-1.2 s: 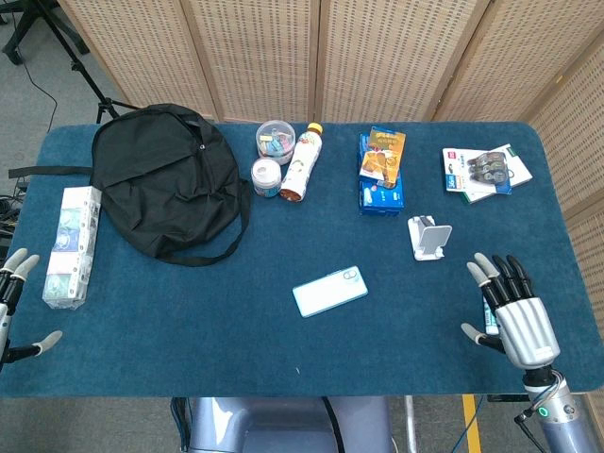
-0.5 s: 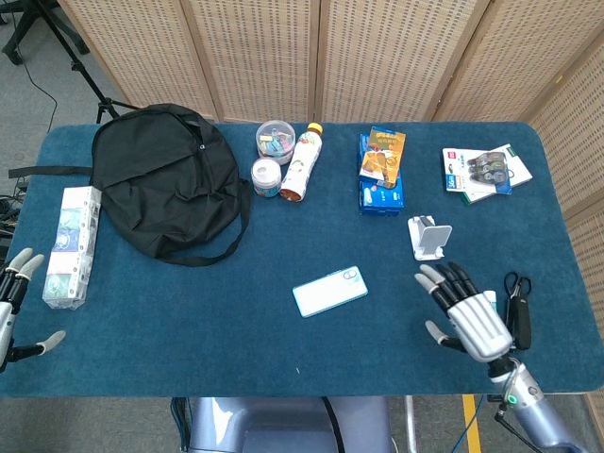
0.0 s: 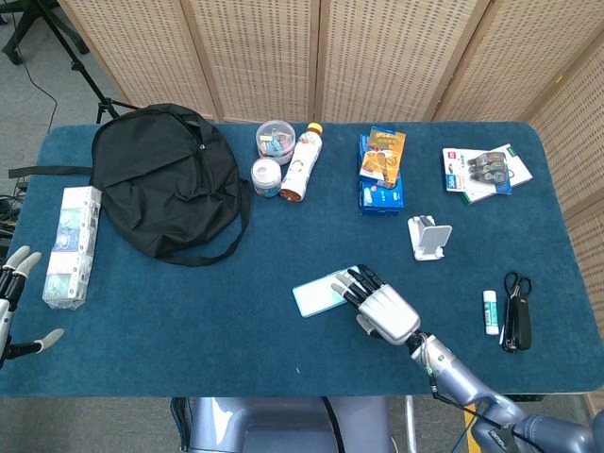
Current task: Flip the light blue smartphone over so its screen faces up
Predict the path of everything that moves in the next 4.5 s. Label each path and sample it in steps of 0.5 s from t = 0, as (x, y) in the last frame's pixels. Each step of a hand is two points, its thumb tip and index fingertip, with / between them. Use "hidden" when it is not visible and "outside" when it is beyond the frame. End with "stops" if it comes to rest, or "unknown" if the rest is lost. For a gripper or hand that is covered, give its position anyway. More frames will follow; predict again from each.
light blue smartphone: (330, 292) (330, 292) (329, 290) (327, 288) (325, 288) (325, 288) (320, 284) (311, 273) (306, 267) (306, 267)
left robot hand: (62, 330)/(41, 254) (61, 329)/(38, 253) (60, 329)/(37, 253) (60, 329)/(36, 253) (59, 328)/(36, 252) (59, 328)/(36, 252) (59, 329)/(36, 252) (58, 329)/(34, 251) (53, 328)/(27, 250) (52, 330)/(28, 253)
right robot hand: (359, 317)/(332, 285) (340, 314)/(312, 282) (336, 306)/(310, 278) (333, 300)/(311, 278) (331, 295)/(315, 278) (329, 292)/(312, 275) (324, 286)/(310, 274) (312, 272)/(301, 258) (305, 261)/(293, 244) (359, 274)/(347, 231)

